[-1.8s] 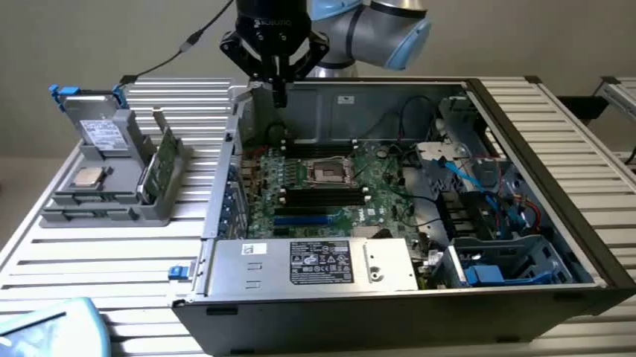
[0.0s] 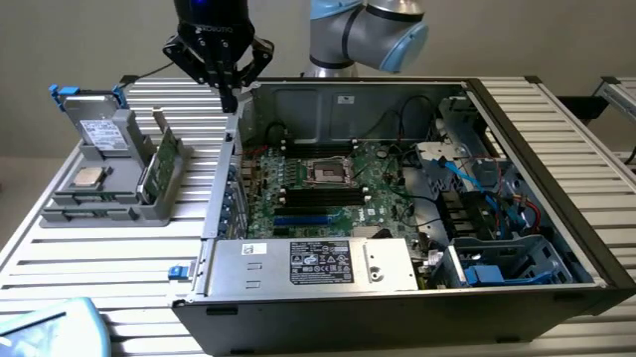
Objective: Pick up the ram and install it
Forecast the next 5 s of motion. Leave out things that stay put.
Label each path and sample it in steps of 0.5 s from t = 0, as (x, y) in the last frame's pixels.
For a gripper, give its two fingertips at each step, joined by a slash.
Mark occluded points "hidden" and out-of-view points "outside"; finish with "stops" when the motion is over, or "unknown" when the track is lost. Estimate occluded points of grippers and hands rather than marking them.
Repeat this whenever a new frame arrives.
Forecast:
gripper: (230, 107)/(229, 107) (213, 108)/(212, 108) (196, 108)/(195, 108) (179, 109)/(179, 109) (163, 110)/(162, 110) (146, 110)/(146, 110) (130, 110)/(129, 110) (113, 110)/(112, 110) (96, 110)/(95, 110) (79, 110)/(79, 110) (66, 110)/(66, 110)

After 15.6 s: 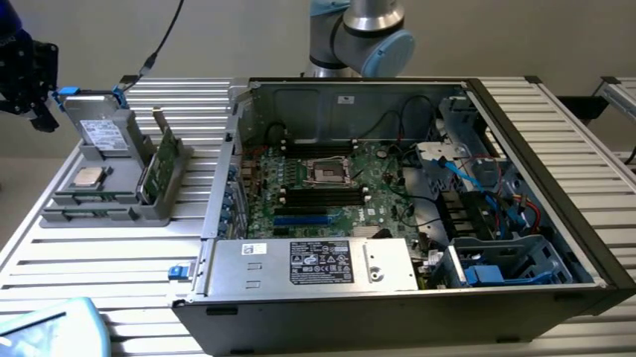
gripper: (48, 127)/(48, 127) (50, 127)/(49, 127) (51, 128)/(50, 128) (52, 127)/(50, 129) (55, 123)/(47, 133) (58, 126)/(46, 139) (58, 131)/(47, 144) (59, 136)/(50, 149) (62, 141)/(54, 154) (64, 146)/(56, 159) (65, 151)/(58, 163)

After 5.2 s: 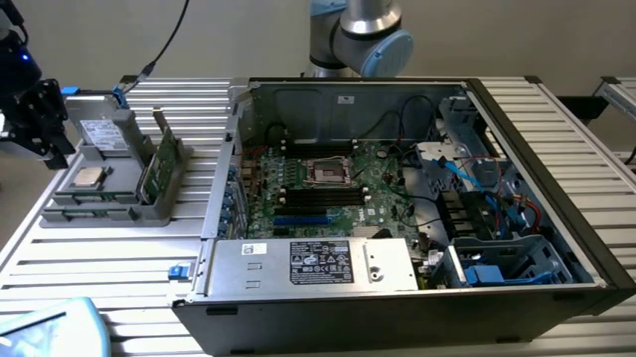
gripper: (66, 152)/(59, 165) (69, 158)/(62, 170) (70, 164)/(64, 177) (72, 169)/(66, 182) (74, 173)/(68, 186) (76, 178)/(70, 191) (79, 182)/(73, 195) (81, 186)/(76, 199) (83, 191)/(78, 205) (84, 195)/(79, 208) (87, 195)/(82, 208)

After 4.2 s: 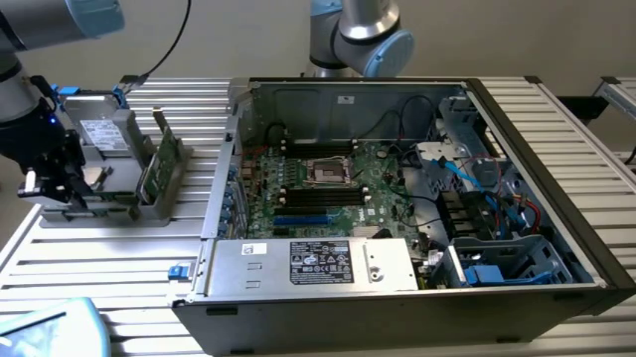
gripper: (84, 194)/(78, 207) (86, 194)/(81, 208) (87, 197)/(83, 211) (90, 199)/(86, 213) (93, 202)/(89, 215) (96, 205)/(92, 218) (98, 205)/(94, 219) stops

